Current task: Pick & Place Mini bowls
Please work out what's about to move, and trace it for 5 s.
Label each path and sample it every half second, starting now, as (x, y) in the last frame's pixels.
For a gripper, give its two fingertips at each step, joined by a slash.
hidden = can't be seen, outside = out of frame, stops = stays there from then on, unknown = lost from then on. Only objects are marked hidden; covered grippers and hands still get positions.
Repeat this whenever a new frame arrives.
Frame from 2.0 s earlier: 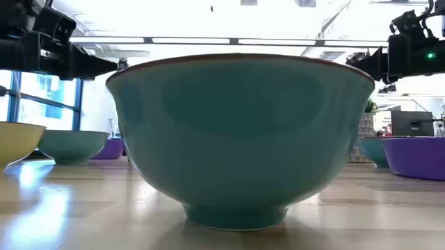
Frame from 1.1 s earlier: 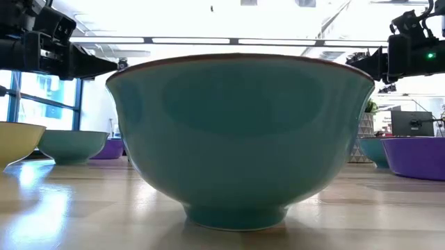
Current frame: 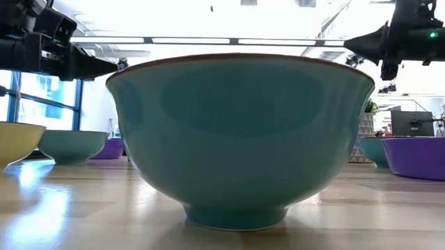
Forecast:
robot's right gripper: (344, 42)/(344, 42) (341, 42)/(341, 42) (324, 64)/(324, 64) (322, 63)/(322, 63) (339, 64)/(339, 64) (362, 88)/(363, 91) (385, 118)/(387, 118) (391, 139)/(392, 136) (392, 141)/(393, 139) (385, 136)/(387, 134) (384, 136)/(386, 134)

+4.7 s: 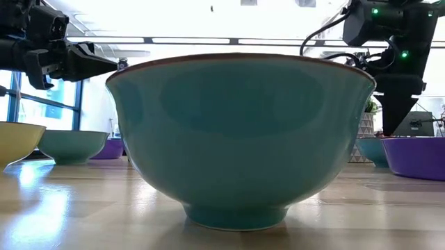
small teal bowl: (385, 152) (386, 152) (387, 152) (387, 143) (383, 113) (344, 56) (285, 23) (270, 39) hidden hidden hidden
robot's right gripper: (387, 137)/(388, 135) (387, 143)/(389, 140) (388, 149)/(388, 147) (388, 144)/(388, 143) (371, 107)/(371, 107) (341, 20)/(340, 21) outside (274, 58)/(274, 59) (277, 74)/(277, 74) (276, 77)/(275, 77) (273, 81)/(273, 81)

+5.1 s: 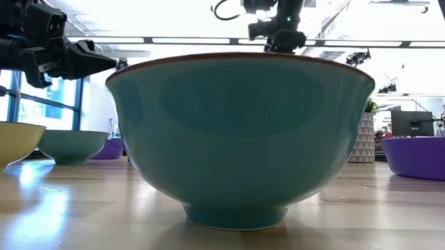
robot's left gripper: (115, 65)/(115, 65) (115, 65)/(115, 65) (111, 61)/(111, 61) (112, 61)/(112, 61) (124, 74)/(124, 74) (130, 68)/(130, 68) (112, 77)/(112, 77) (105, 93)/(104, 93) (107, 81)/(102, 81) (91, 113)/(78, 113) (90, 114)/(69, 115)
robot's right gripper: (273, 82)/(273, 82) (276, 78)/(275, 78) (271, 38)/(270, 39) (287, 32)/(287, 33) (315, 35)/(315, 35) (318, 30)/(318, 30) stops

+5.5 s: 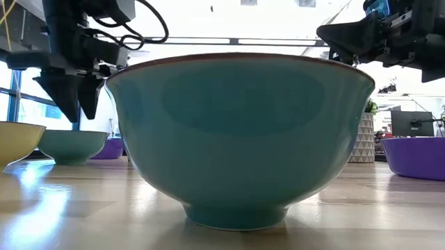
small teal bowl: (72, 147) (72, 147) (72, 147) (76, 147) (91, 130) (140, 47) hidden hidden hidden hidden hidden
robot's left gripper: (92, 119)/(76, 122) (86, 130)/(71, 134) (77, 143)/(68, 146) (79, 146)/(71, 149) (73, 131)/(72, 132) (125, 42)/(124, 42) (200, 10)/(200, 10) (209, 63)/(208, 63) (210, 76)/(209, 76) (210, 82)/(210, 82) (210, 82)/(205, 83)

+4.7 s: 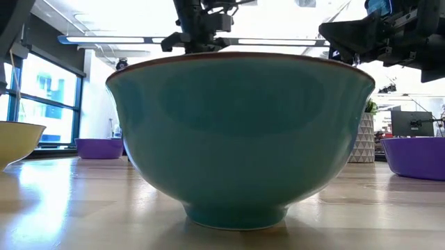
robot's left gripper: (210, 82)/(207, 82) (206, 83)/(200, 84) (208, 68)/(202, 69) (211, 45)/(211, 45) (205, 41)/(205, 41) (188, 49)/(188, 49) (166, 56)/(166, 56) stops
robot's right gripper: (320, 26)/(320, 26) (320, 26)/(320, 26) (320, 26)/(320, 26) (318, 28)/(318, 28) (282, 33)/(282, 33) (253, 39)/(254, 41) (240, 58)/(240, 59) (238, 70)/(237, 69) (237, 72)/(236, 71) (235, 78)/(234, 77) (233, 81)/(232, 80)

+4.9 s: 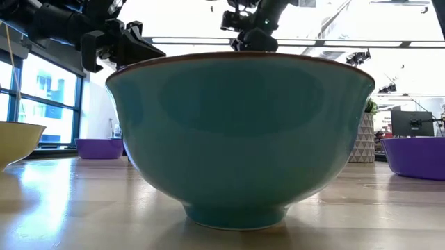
robot's right gripper: (232, 80)/(231, 79) (230, 80)/(230, 79) (228, 74)/(228, 74) (252, 45)/(252, 45) (273, 69)/(273, 69) (274, 74)/(273, 74) (275, 73)/(273, 74) (279, 69)/(279, 69) (275, 71)/(275, 71) (274, 71)/(274, 71) (273, 75)/(272, 76)

